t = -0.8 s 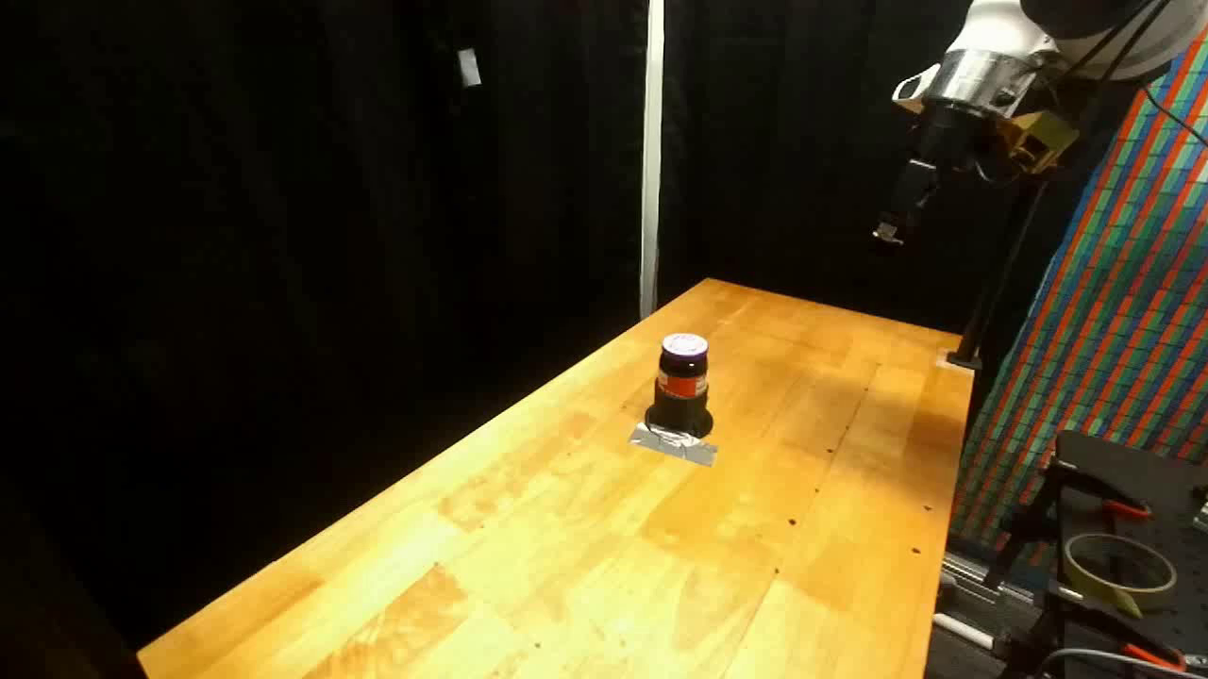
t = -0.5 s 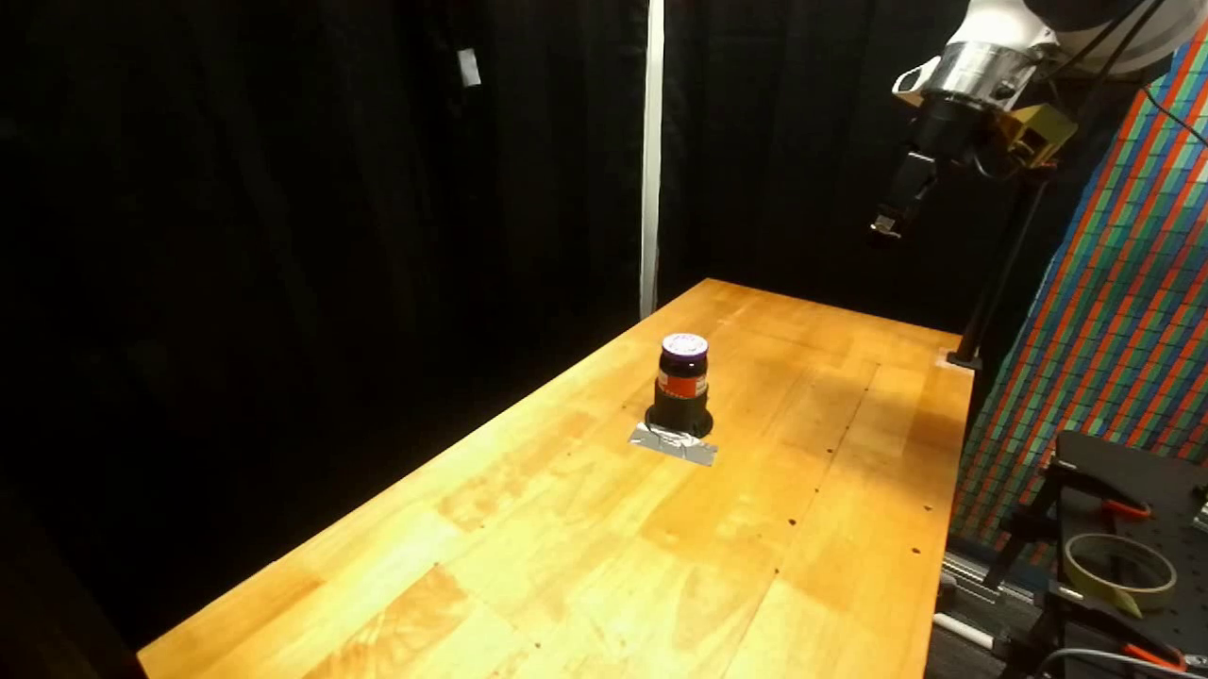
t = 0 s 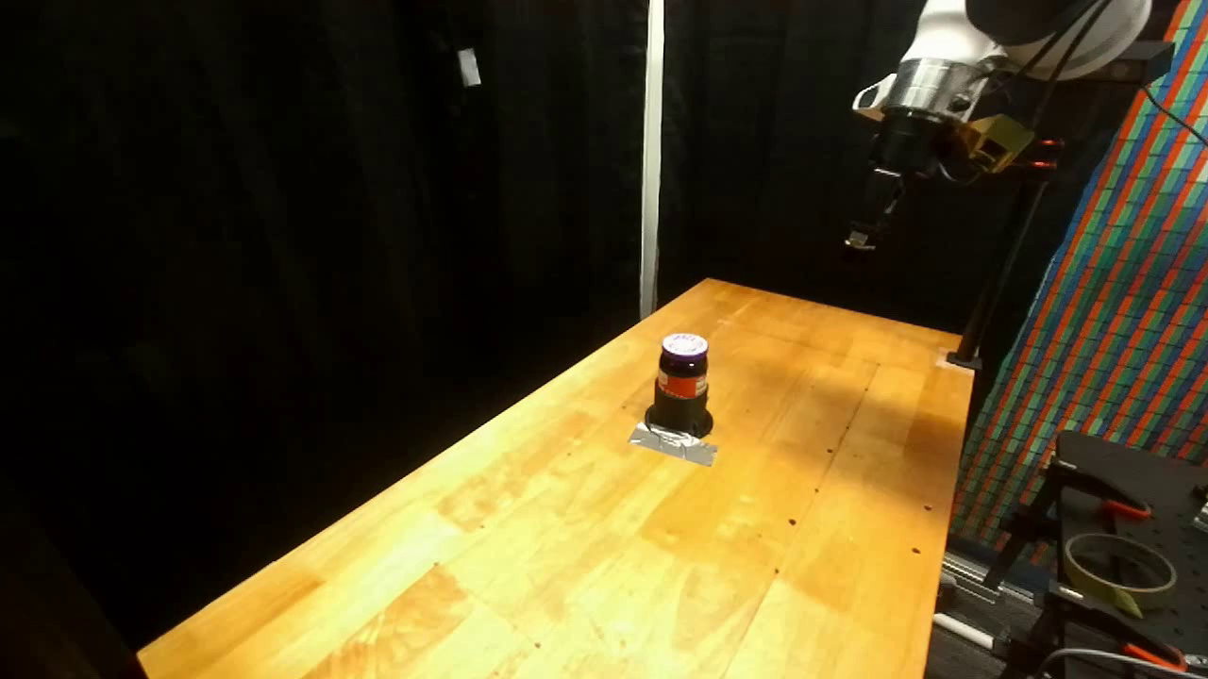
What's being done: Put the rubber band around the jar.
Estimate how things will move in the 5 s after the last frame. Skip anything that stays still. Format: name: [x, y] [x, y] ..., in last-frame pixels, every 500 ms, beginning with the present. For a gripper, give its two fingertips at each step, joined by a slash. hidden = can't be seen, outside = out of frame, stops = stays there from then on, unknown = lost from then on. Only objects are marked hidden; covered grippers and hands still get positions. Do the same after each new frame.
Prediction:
thin rubber band: [859, 245] [778, 279] [730, 299] [699, 312] [667, 325] [661, 335] [663, 342] [667, 344] [671, 347] [676, 351] [683, 357]
gripper: [857, 263]/[848, 266] [779, 287]/[766, 298] [723, 309]/[704, 328] [684, 317]/[663, 335] [675, 326]/[653, 344] [679, 342]/[658, 360] [681, 341]/[661, 363] [679, 337]/[661, 363] [688, 342]/[671, 369] [699, 348]/[683, 376] [699, 351]/[677, 380]

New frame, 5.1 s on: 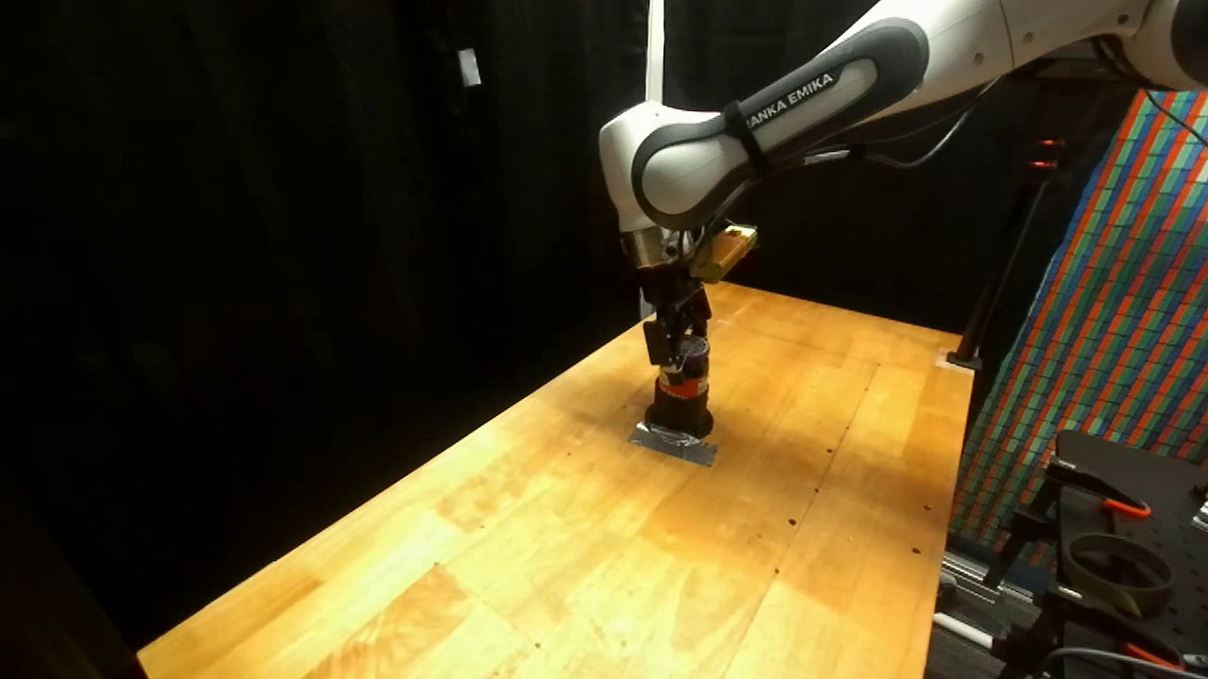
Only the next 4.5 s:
thin rubber band: [685, 358] [693, 368] [698, 375] [704, 372] [710, 368] [692, 361] [689, 366] [689, 368] stops
gripper: [702, 352]/[679, 382] [723, 365]/[695, 395] [736, 375]/[713, 403] [750, 405]/[742, 416] [755, 374]/[750, 380] [728, 349]/[723, 355] [763, 399]/[758, 405] [773, 415]/[767, 421] [776, 378]/[769, 382] [790, 368]/[779, 375]

